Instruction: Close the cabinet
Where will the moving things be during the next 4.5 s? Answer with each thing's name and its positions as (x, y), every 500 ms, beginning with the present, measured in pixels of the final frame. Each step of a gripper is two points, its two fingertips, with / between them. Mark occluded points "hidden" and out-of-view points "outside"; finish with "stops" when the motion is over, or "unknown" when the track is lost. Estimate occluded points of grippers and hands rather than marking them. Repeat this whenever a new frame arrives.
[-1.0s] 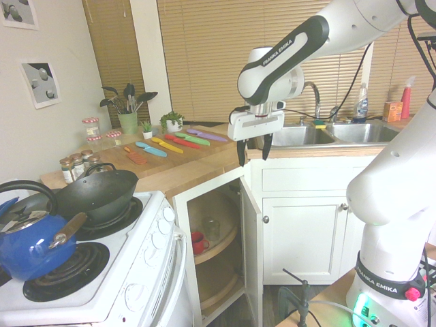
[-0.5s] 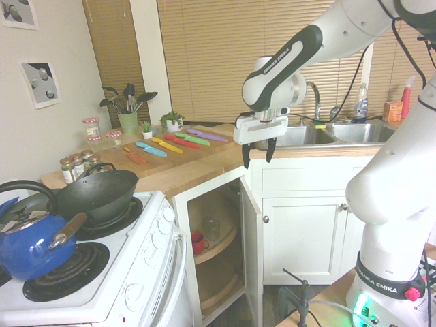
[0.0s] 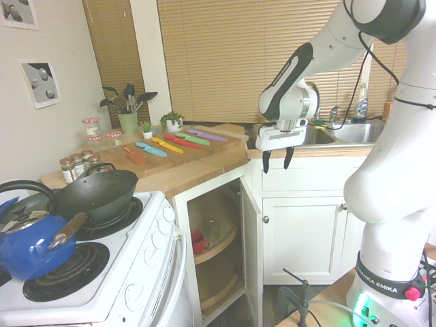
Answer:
white cabinet door: (253, 254) (253, 254) (253, 254) (251, 255) (251, 255) (251, 255) (251, 255) (251, 255) (243, 255) (232, 252)
robot gripper: (266, 173)/(285, 169) (266, 188)/(285, 185) (257, 195)/(274, 189) (255, 201)/(271, 195) (255, 203)/(270, 197) (256, 204)/(268, 198) (259, 202)/(265, 200) (256, 204)/(259, 203) (246, 209)/(249, 208) (225, 210)/(228, 209)

